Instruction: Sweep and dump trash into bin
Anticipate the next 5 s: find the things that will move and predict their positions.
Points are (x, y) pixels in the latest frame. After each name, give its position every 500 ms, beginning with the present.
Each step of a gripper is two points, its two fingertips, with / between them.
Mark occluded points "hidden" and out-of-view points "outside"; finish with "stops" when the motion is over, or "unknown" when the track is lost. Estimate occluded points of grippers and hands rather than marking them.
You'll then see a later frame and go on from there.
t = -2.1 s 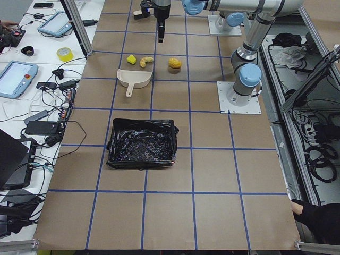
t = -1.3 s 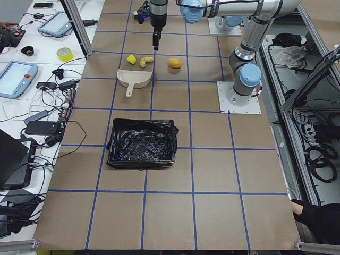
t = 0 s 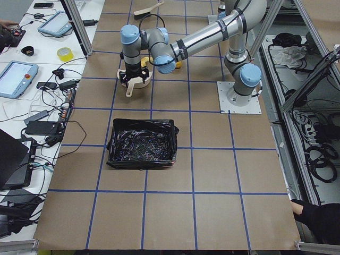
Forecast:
hand brush with black bristles: (146, 12) (146, 12) (146, 12) (146, 11) (146, 10) (146, 9) (150, 25) (155, 42) hidden hidden (153, 73)
robot's left gripper: (127, 87)/(142, 84) (123, 88)/(138, 87) (121, 89)/(134, 89) (123, 90)/(135, 90) (128, 90)/(133, 90) (131, 89)/(136, 89) stops
robot's right gripper: (158, 3)/outside (161, 9)/(154, 5) (162, 10)/(156, 6) (161, 9)/(157, 7) (159, 8)/(158, 7) (161, 6)/(159, 4) (166, 18)/(165, 16) (165, 43)/(165, 40) (164, 57)/(164, 55) (162, 68)/(163, 66) (162, 73)/(162, 71)

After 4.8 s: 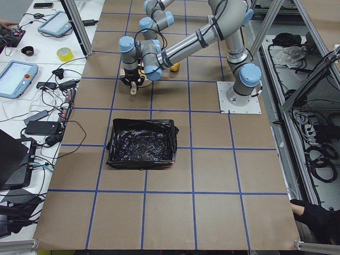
hand brush with black bristles: (153, 73) hidden hidden hidden hidden hidden hidden hidden (181, 63) (176, 64) (170, 66)
robot's right gripper: (162, 72)/(163, 69) (162, 73)/(163, 71) (167, 64)/(167, 61) (168, 64)/(169, 62) (172, 67)/(173, 65) (177, 66)/(178, 65) (185, 63)/(186, 62) (196, 65)/(197, 63) (195, 65)/(196, 63) (185, 63)/(186, 62) (179, 69)/(181, 68)

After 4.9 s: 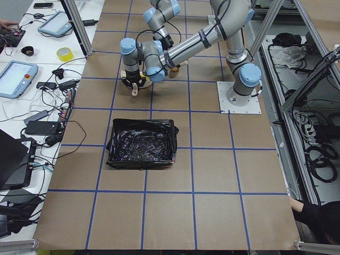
beige dustpan: (137, 80) (137, 80) (137, 80) (137, 80) (137, 80) (138, 80) (144, 80) (154, 79) (162, 80) (166, 80) (166, 81)
hand brush with black bristles: (170, 66) (170, 67) (170, 67) hidden hidden hidden (172, 45) (184, 41) hidden hidden hidden
robot's left gripper: (134, 90)/(139, 90) (134, 90)/(139, 90) (134, 90)/(139, 90) (134, 90)/(139, 90) (134, 90)/(139, 90) (134, 90)/(139, 90) (139, 90)/(144, 90) (151, 89)/(156, 89) (161, 90)/(166, 90) stops
robot's right gripper: (180, 69)/(181, 67) (181, 70)/(182, 68) (177, 69)/(179, 68) (172, 67)/(173, 66) (171, 64)/(171, 63) (173, 57)/(173, 55) (181, 44)/(181, 41) (194, 41)/(194, 38) (201, 49)/(202, 46) (202, 57)/(203, 55) (200, 65)/(201, 63)

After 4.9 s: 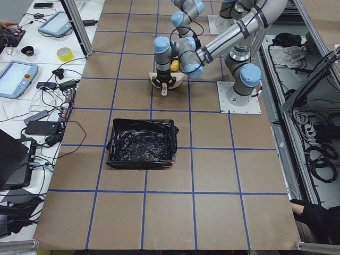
hand brush with black bristles: hidden hidden (177, 70) (177, 70) (177, 70) hidden (161, 54) (161, 58) (161, 64) (160, 65) (159, 66)
orange-yellow bread roll: (174, 66) (163, 66) (153, 67) (155, 65) (156, 63) (156, 63) (156, 63) (155, 66) (152, 72) (152, 74) (152, 76)
robot's right gripper: (200, 64)/(201, 62) (197, 70)/(198, 68) (193, 75)/(194, 72) (191, 77)/(192, 75) (195, 70)/(196, 68) (194, 59)/(194, 56) (184, 55)/(184, 51) (179, 63)/(179, 60) (183, 71)/(183, 68) (182, 79)/(183, 76) (181, 76)/(181, 73)

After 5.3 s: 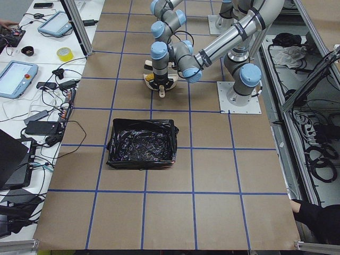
beige dustpan: (161, 82) (153, 83) (146, 84) (143, 96) (146, 121) (150, 140) (150, 141) (151, 143) (147, 124) (142, 97) (136, 70)
hand brush with black bristles: (158, 66) (155, 45) (151, 25) (150, 12) (149, 9) (148, 10) stops
yellow sponge piece: hidden hidden hidden (149, 95) (153, 118) (157, 132) (154, 133) (150, 133) (149, 132) (150, 130) (150, 129)
pale curved croissant: hidden hidden hidden (149, 98) (153, 122) (156, 138) (153, 138) (150, 137) (148, 138) (146, 138) (145, 139)
orange-yellow bread roll: (151, 78) (145, 80) (138, 82) (136, 97) (139, 125) (143, 142) (141, 138) (139, 134) stops
robot's left gripper: (159, 92)/(165, 91) (158, 93)/(163, 92) (153, 94)/(159, 93) (157, 110)/(162, 107) (165, 136)/(170, 132) (174, 152)/(179, 147) (170, 148)/(177, 144) (161, 142)/(168, 139) (150, 127)/(158, 125) (142, 96)/(149, 95) (136, 79)/(142, 79)
robot's right gripper: (179, 70)/(180, 67) (171, 48)/(171, 46) (167, 27)/(167, 24) (165, 15)/(165, 12) (165, 10)/(165, 8) (163, 10)/(162, 8) (162, 12)/(162, 10) (160, 13)/(160, 9) (157, 9)/(157, 2) outside outside

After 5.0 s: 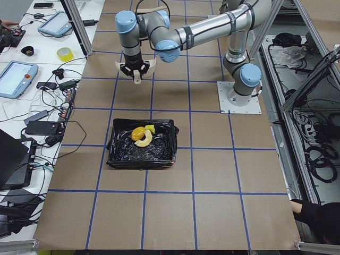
beige dustpan: (136, 68) (134, 71) (133, 74) (133, 77) stops
robot's left gripper: (135, 79)/(141, 78) (125, 81)/(131, 81) (126, 83)/(131, 83) (124, 85)/(129, 86) (125, 85)/(131, 86) (122, 72)/(136, 73) (131, 54)/(145, 51) (144, 42)/(157, 35) (156, 35)/(164, 25) (163, 36)/(167, 25) (165, 37)/(167, 26)

